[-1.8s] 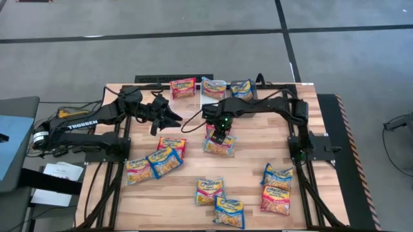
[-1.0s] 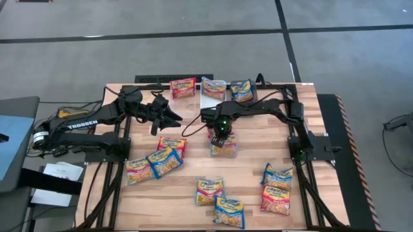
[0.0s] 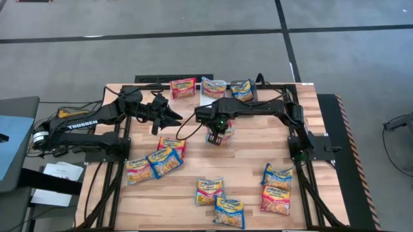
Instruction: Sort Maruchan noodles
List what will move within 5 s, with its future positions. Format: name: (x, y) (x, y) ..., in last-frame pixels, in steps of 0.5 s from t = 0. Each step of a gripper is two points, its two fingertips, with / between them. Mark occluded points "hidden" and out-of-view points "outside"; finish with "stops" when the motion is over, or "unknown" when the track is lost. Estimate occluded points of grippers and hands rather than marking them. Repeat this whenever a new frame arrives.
light blue and pink noodle packet: (220, 134) (218, 119) (216, 103) (214, 91) (214, 94) (214, 97) stops
robot's left gripper: (182, 118)/(181, 123) (183, 117)/(181, 122) (183, 112)/(183, 117) (182, 106)/(183, 110) (181, 104)/(183, 108) (181, 104)/(183, 108) (181, 102)/(183, 107) (181, 101)/(183, 106) (178, 97)/(181, 102) (169, 110)/(171, 114) (151, 136)/(152, 141)
robot's right gripper: (220, 131)/(220, 131) (218, 116)/(218, 116) (216, 93)/(216, 93) (216, 82)/(216, 82) (216, 86)/(216, 86) (216, 90)/(216, 89) (213, 91)/(214, 89) (216, 92)/(218, 86) (214, 91)/(215, 85) (219, 92)/(221, 85) (218, 107)/(220, 101)

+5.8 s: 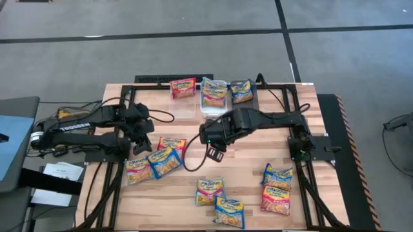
dark blue noodle packet: (165, 162) (165, 162) (165, 162) (165, 162) (166, 164) (166, 165) (174, 163) (184, 154) (188, 144) (190, 138) (191, 132)
robot's left gripper: (151, 145)/(152, 150) (156, 147)/(157, 152) (159, 147)/(160, 152) (162, 150)/(163, 154) (164, 156)/(165, 161) (165, 160)/(165, 160) (171, 162)/(171, 162) (182, 151)/(182, 151) (186, 137)/(186, 137) (186, 134)/(186, 134) (188, 129)/(188, 129)
robot's right gripper: (216, 143)/(219, 137) (213, 148)/(217, 141) (212, 148)/(216, 141) (212, 148)/(216, 141) (212, 148)/(216, 141) (212, 148)/(216, 141) (214, 148)/(217, 141) (212, 147)/(215, 141) (199, 138)/(201, 133) (196, 127)/(199, 119) (193, 127)/(197, 118)

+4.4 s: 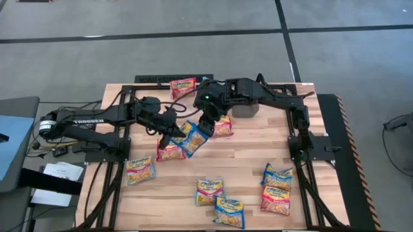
dark blue noodle packet: (190, 139) (191, 133) (192, 131) (193, 130) (196, 128) (201, 125) (206, 122) (215, 109) (223, 101) (232, 94) (240, 88)
robot's left gripper: (186, 135)/(186, 135) (188, 131)/(188, 131) (189, 127)/(189, 127) (189, 126)/(189, 128) (191, 124)/(191, 130) (190, 116)/(190, 122) (191, 113)/(191, 119) (190, 103)/(191, 109) (187, 94)/(188, 99) (185, 90)/(187, 95) (184, 87)/(186, 92)
robot's right gripper: (197, 128)/(200, 121) (194, 126)/(198, 117) (193, 129)/(196, 121) (195, 125)/(195, 125) (197, 125)/(198, 124) (201, 125)/(201, 124) (207, 119)/(207, 118) (215, 107)/(215, 106) (231, 95)/(231, 94) (243, 83)/(244, 83) (245, 82)/(245, 82)

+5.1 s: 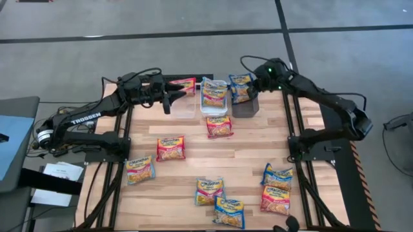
dark blue noodle packet: (241, 86) (241, 91) (242, 92) (242, 92) (241, 94) (241, 97) stops
robot's right gripper: (246, 84)/(247, 84) (246, 91)/(247, 90) (247, 92)/(248, 92) (247, 91)/(247, 90) (244, 94)/(245, 93) (246, 94)/(247, 93) (246, 95)/(251, 93) (247, 94)/(252, 91) (247, 88)/(252, 85) (240, 100)/(245, 97) (237, 99)/(242, 96)

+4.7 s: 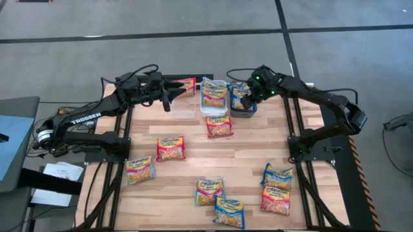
robot's left gripper: (183, 83)/(185, 88) (182, 79)/(184, 84) (182, 78)/(184, 83) (182, 80)/(184, 85) (182, 81)/(184, 85) (176, 84)/(178, 88) (173, 86)/(174, 92) (174, 103)/(172, 108) (158, 129)/(154, 132) (144, 152)/(141, 154) (140, 162)/(136, 164)
robot's right gripper: (240, 102)/(244, 100) (238, 101)/(242, 97) (241, 110)/(246, 107) (244, 109)/(249, 105) (243, 103)/(248, 99) (243, 103)/(248, 99) (239, 105)/(243, 100) (232, 118)/(237, 113) (229, 138)/(235, 132) (226, 147)/(233, 142) (221, 145)/(227, 140)

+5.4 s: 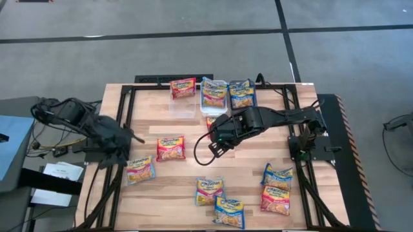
light blue and pink noodle packet: (140, 170) (140, 170) (140, 170) (140, 170) (140, 170) (140, 170) (140, 171) (139, 171) (143, 169) (149, 165) (154, 162)
robot's left gripper: (129, 160)/(128, 165) (126, 160)/(124, 166) (139, 158)/(139, 165) (140, 164)/(142, 170) (141, 167)/(143, 173) (142, 166)/(144, 172) (145, 166)/(147, 172) (143, 167)/(145, 173) (145, 169)/(146, 172) (146, 171)/(146, 171) (155, 165)/(155, 165)
robot's right gripper: (220, 145)/(227, 140) (220, 142)/(226, 137) (220, 143)/(226, 137) (220, 143)/(226, 137) (219, 143)/(225, 138) (216, 144)/(222, 138) (216, 144)/(222, 138) (216, 144)/(222, 138) (216, 144)/(222, 138) (216, 142)/(222, 136) (214, 138)/(219, 133)

